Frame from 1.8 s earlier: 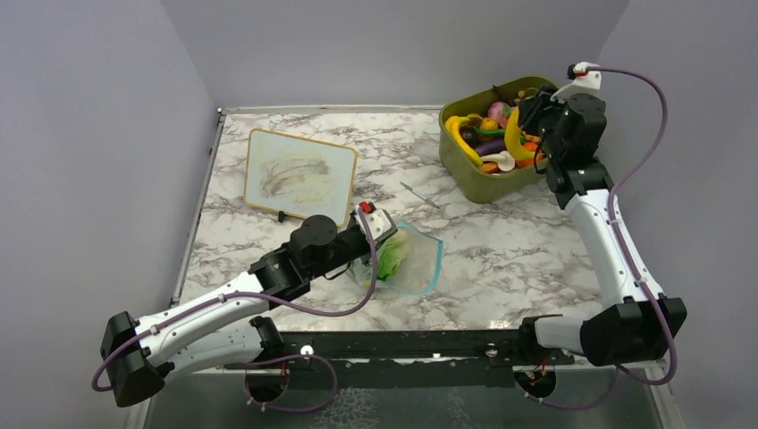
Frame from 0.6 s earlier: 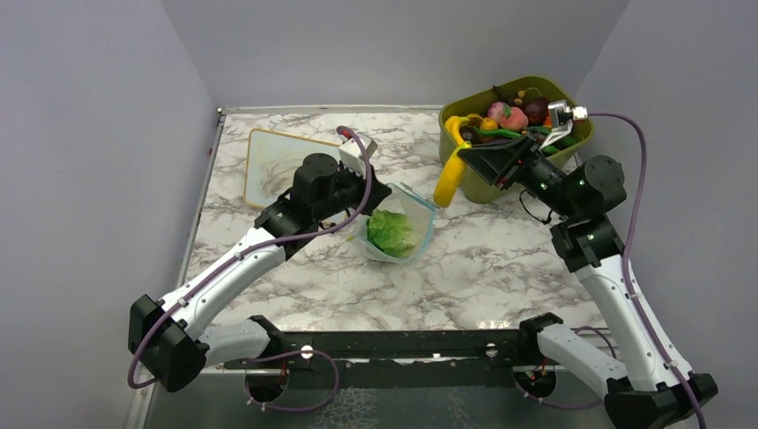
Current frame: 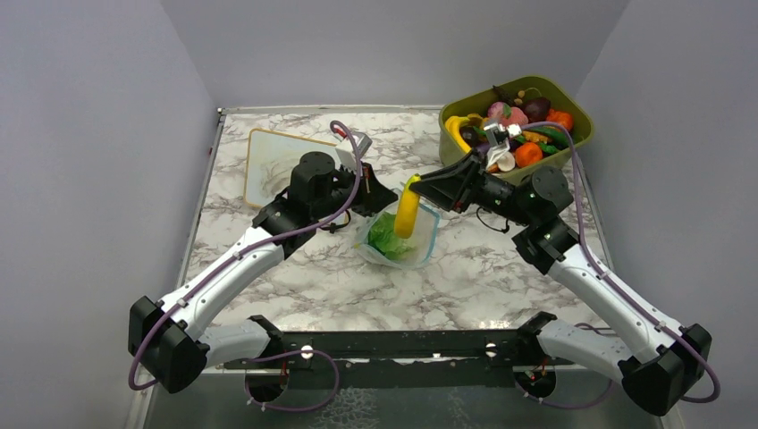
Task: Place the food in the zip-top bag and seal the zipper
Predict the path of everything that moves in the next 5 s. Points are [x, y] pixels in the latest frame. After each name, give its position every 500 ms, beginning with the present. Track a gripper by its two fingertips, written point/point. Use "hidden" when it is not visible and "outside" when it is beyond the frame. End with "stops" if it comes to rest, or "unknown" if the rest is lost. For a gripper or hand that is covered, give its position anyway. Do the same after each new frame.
green lettuce: [390, 236] [392, 232] [383, 242] [381, 245] [379, 248] [378, 251] [376, 251] [375, 250] [376, 248] [379, 246] [382, 246]
single yellow banana: [407, 207] [412, 222] [403, 232] [401, 236] [399, 241] [399, 244] [397, 244] [395, 243] [394, 245] [394, 250] [393, 254]
robot's left gripper: [397, 195]/[397, 195] [396, 195]/[396, 195] [397, 204]/[397, 204] [399, 208]/[399, 208] [400, 207]/[400, 208] [396, 210]/[396, 210] [391, 207]/[391, 207] [391, 205]/[391, 205] [391, 206]/[391, 206] [385, 205]/[385, 205] [379, 220]/[379, 220]
robot's right gripper: [412, 182]/[414, 178] [411, 204]/[414, 199] [398, 218]/[401, 211] [389, 225]/[392, 218] [388, 230]/[391, 224] [385, 223]/[389, 218] [392, 231]/[402, 222] [391, 225]/[393, 224] [381, 238]/[383, 237] [393, 218]/[400, 213] [416, 188]/[433, 182]

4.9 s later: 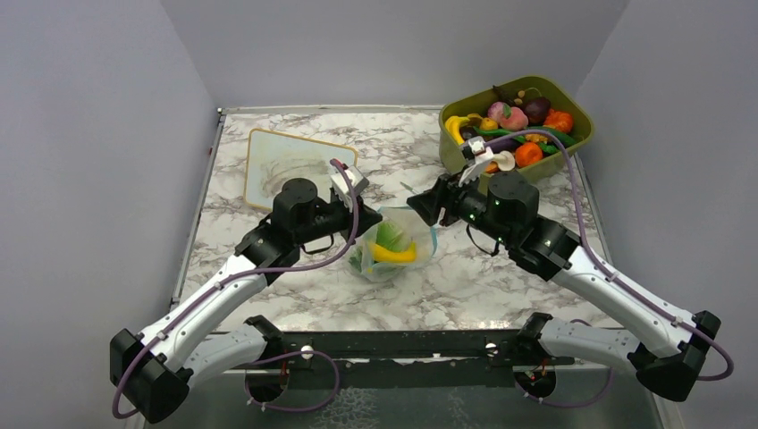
yellow banana bunch: [463, 136] [463, 136] [463, 136] [463, 136] [463, 136] [463, 136] [463, 136] [466, 139] [468, 141] [470, 142] [479, 140]
robot's right gripper: [409, 198]/[423, 192] [437, 167]/[457, 164] [462, 152]/[481, 153] [484, 126]/[503, 130] [485, 118]/[501, 121] [472, 113]/[488, 116] [470, 112]/[482, 123] [472, 116]/[477, 124] [471, 116]/[474, 122] [474, 117]/[477, 121] [480, 114]/[483, 118]

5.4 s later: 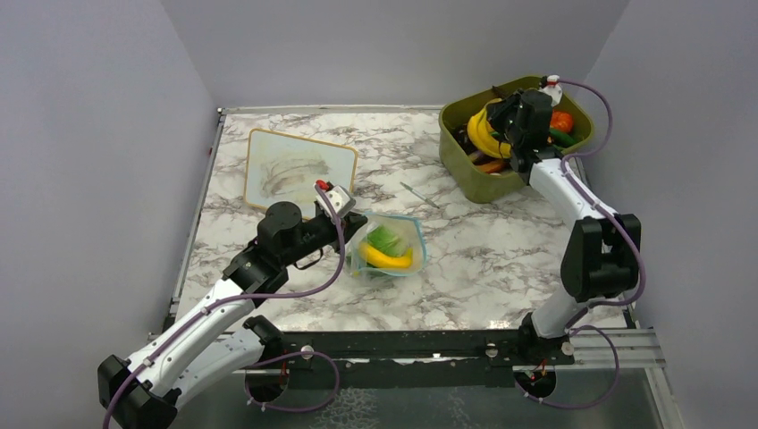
clear zip-top bag with blue zipper: [387, 245] [385, 246] [384, 243] [384, 239] [385, 236] [384, 232] [384, 231] [389, 232] stops
yellow banana bunch: [487, 132] [488, 139] [470, 163] [451, 188] [431, 213] [417, 231] [412, 235] [409, 234] [408, 228] stops
robot's left gripper: [367, 217]/[367, 218] [365, 218]/[365, 218] [364, 216]/[364, 216] [369, 212]/[369, 212] [381, 201]/[381, 201] [383, 197]/[383, 197] [383, 197]/[383, 197] [384, 199]/[384, 199] [386, 203]/[386, 203] [388, 206]/[388, 206] [390, 213]/[391, 213]
robot's right gripper: [491, 106]/[494, 109] [482, 117]/[486, 118] [466, 140]/[469, 140] [452, 168]/[454, 166] [427, 202]/[427, 200] [420, 219]/[418, 216] [420, 223]/[417, 220] [414, 223]/[412, 221] stops

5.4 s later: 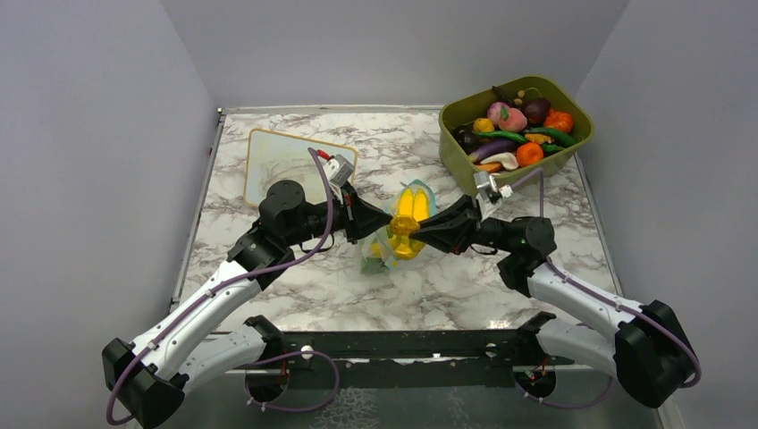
clear zip-top bag with blue zipper: [397, 230] [397, 240] [397, 246] [395, 245] [396, 252] [398, 252] [400, 251] [406, 236] stops
green lettuce: [378, 255] [387, 268] [389, 278] [379, 276] [385, 287] [385, 282] [385, 278] [390, 258] [396, 259] [399, 260] [402, 264]
single yellow banana: [384, 248] [387, 258] [387, 266] [383, 264] [386, 274] [387, 272] [387, 269] [395, 254] [400, 254] stops
yellow banana bunch: [410, 222] [410, 219] [410, 225] [411, 240] [413, 242] [414, 242] [416, 243] [419, 237] [420, 230] stops
robot's left gripper: [393, 216]/[393, 216] [394, 218]/[394, 218] [396, 225]/[396, 225] [395, 222]/[395, 222] [399, 238]/[399, 238] [399, 245]/[399, 245] [400, 248]/[400, 248] [402, 238]/[402, 238] [404, 241]/[404, 241] [403, 244]/[403, 244] [405, 236]/[405, 236]
robot's right gripper: [411, 230]/[411, 226] [412, 230]/[412, 225] [418, 228]/[417, 224] [425, 239]/[423, 236] [425, 237]/[423, 234] [431, 233]/[429, 230] [427, 228]/[426, 226] [426, 239]/[425, 234] [425, 232]/[425, 228] [425, 234]/[425, 230] [435, 240]/[436, 235]

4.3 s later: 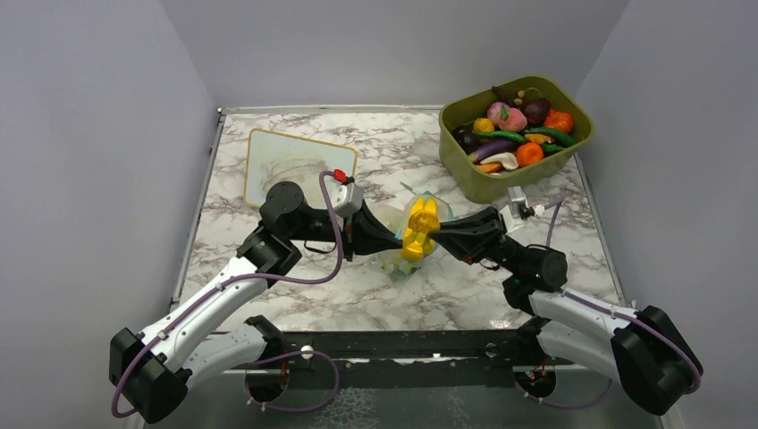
green lettuce: [398, 258] [401, 262] [404, 266] [406, 269] [407, 269] [407, 269] [407, 269] [402, 270] [394, 270] [388, 270] [381, 269]
yellow banana bunch: [420, 229] [420, 227] [419, 226] [417, 225] [417, 221] [417, 219] [418, 219] [422, 212] [423, 208] [420, 213] [418, 218]
robot's left gripper: [404, 243]/[404, 243] [404, 243]/[404, 243] [402, 231]/[403, 233] [385, 225]/[387, 227] [380, 220]/[391, 226] [381, 237]/[394, 238] [388, 238]/[395, 237] [399, 232]/[399, 232] [399, 237]/[399, 237] stops
robot's right gripper: [430, 229]/[430, 225] [431, 235]/[431, 231] [434, 240]/[434, 236] [420, 234]/[421, 231] [419, 227]/[420, 224] [419, 226]/[419, 223] [420, 227]/[421, 223] [424, 222]/[426, 218] [417, 222]/[419, 218] [413, 228]/[416, 221] [423, 207]/[432, 205]

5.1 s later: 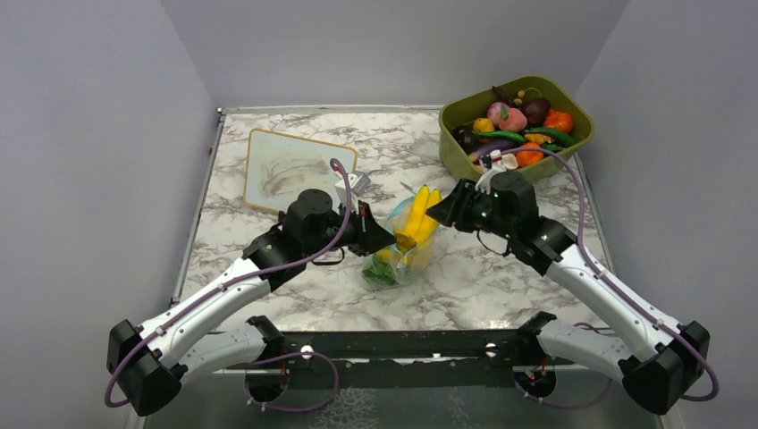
clear zip-top bag with blue zipper: [399, 243] [398, 242] [396, 237] [394, 236] [392, 235] [392, 233] [398, 214] [399, 209] [386, 210] [389, 230] [393, 240]
green lettuce: [381, 269] [379, 268] [377, 265] [377, 263] [378, 262] [378, 262] [388, 229] [388, 220] [367, 221] [372, 239] [375, 241]
single yellow banana: [394, 257] [394, 257] [392, 255] [389, 253] [387, 251] [387, 251] [398, 236] [397, 236] [372, 229] [378, 248] [380, 255]
yellow banana bunch: [418, 218] [418, 217] [416, 216] [410, 214] [404, 213] [404, 212] [410, 202] [409, 209] [399, 208] [401, 230] [406, 243]
robot's left gripper: [396, 238]/[396, 238] [395, 238]/[396, 238] [382, 227]/[393, 233] [372, 191]/[392, 203] [374, 193]/[390, 205] [378, 192]/[385, 197] [386, 185]/[386, 185] [384, 172]/[384, 172] [379, 172]/[379, 172] [385, 203]/[385, 203] [387, 205]/[387, 206]
robot's right gripper: [429, 210]/[439, 213] [438, 227]/[445, 232] [434, 224]/[435, 225] [428, 220]/[429, 221] [426, 219]/[427, 219] [426, 218]/[427, 219] [427, 206]/[428, 206] [423, 194]/[424, 194] [427, 196]/[428, 196] [417, 223]/[420, 223] [427, 205]/[442, 204]

